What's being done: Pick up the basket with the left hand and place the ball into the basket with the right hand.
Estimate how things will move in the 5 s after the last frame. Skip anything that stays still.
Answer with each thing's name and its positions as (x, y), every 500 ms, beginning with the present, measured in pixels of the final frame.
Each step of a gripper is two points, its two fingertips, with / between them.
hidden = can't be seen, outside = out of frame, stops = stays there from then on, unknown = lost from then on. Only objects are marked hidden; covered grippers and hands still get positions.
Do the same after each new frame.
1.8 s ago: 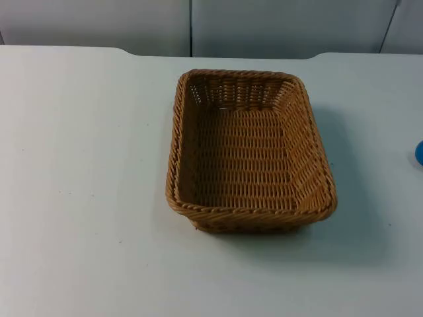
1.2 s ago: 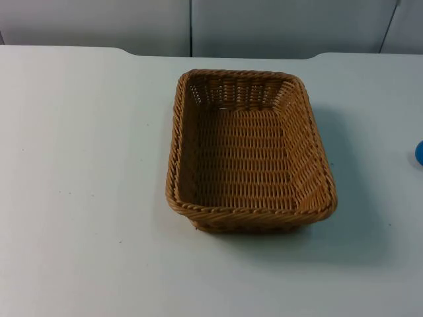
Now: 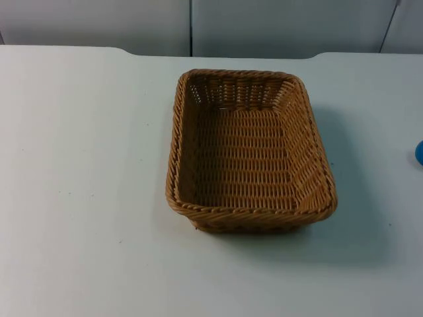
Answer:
brown wicker basket: (249, 151) (249, 151) (249, 151) (249, 151) (249, 151) (249, 151) (249, 151) (249, 152) (243, 154) (240, 144) (219, 142)
robot's left gripper: outside outside (96, 31)/(144, 14) (137, 96)/(182, 84) (165, 136)/(210, 126) (176, 153)/(222, 142) (177, 155)/(221, 142) (191, 152)/(205, 147) (192, 149)/(202, 145) (191, 141)/(197, 138) (162, 126)/(168, 123)

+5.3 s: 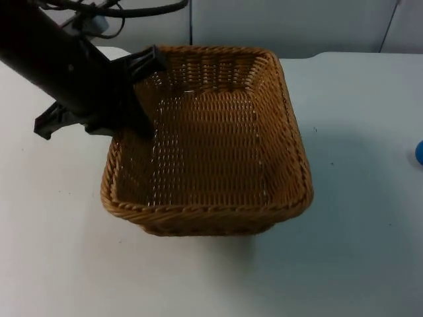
brown wicker basket: (206, 142) (163, 173) (192, 163) (192, 182) (188, 183) (182, 184) (180, 185) (178, 185) stops
robot's left gripper: (146, 137)/(152, 133) (93, 164)/(100, 159) (125, 160)/(132, 156) (121, 176)/(129, 171) (118, 178)/(125, 174) (114, 175)/(122, 170) (112, 176)/(120, 172) stops
robot's right gripper: outside outside outside outside outside outside outside (414, 150)/outside (416, 160)/outside (421, 159)/outside outside

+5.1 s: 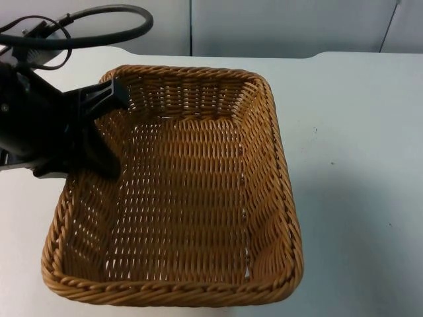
brown wicker basket: (176, 187) (176, 187) (176, 188) (176, 188) (176, 188) (175, 190) (175, 190) (178, 187) (182, 186) (209, 184) (243, 186)
blue ball: hidden hidden (245, 50) (215, 106) (204, 129) (203, 146) (215, 150) (232, 146) (231, 144) (248, 144) (269, 149)
robot's left gripper: (110, 176)/(117, 173) (110, 177)/(117, 173) (110, 177)/(118, 173) (110, 177)/(118, 173) (110, 177)/(118, 173) (110, 177)/(117, 173) (109, 177)/(117, 173) (110, 173)/(118, 169) (114, 174)/(121, 170) (130, 188)/(137, 184) (193, 179)/(200, 176)
robot's right gripper: outside outside (219, 62)/(247, 55) (195, 114)/(223, 107) (186, 137)/(212, 129) (184, 148)/(210, 139) (172, 132)/(221, 117) (209, 43)/(262, 21) (272, 71)/(324, 40) (337, 117)/(389, 79) outside

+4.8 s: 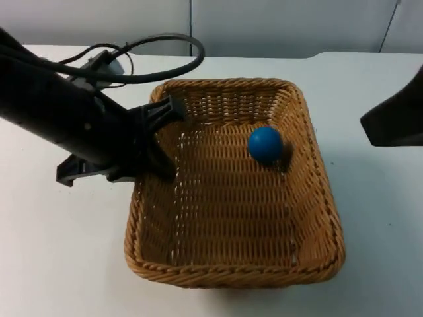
brown wicker basket: (233, 184) (258, 190) (256, 183) (257, 185) (265, 180) (261, 181) stops
blue ball: (265, 145) (276, 155) (221, 151) (209, 153) (214, 144) (263, 151) (253, 152) (266, 152) (286, 153) (291, 153) (291, 153)
robot's left gripper: (164, 181)/(171, 177) (193, 187)/(199, 184) (189, 184)/(195, 181) (188, 185)/(199, 180) (196, 182)/(238, 162) (168, 70)/(220, 56) outside outside outside outside outside
robot's right gripper: (385, 125)/outside outside outside outside outside outside outside outside outside outside outside

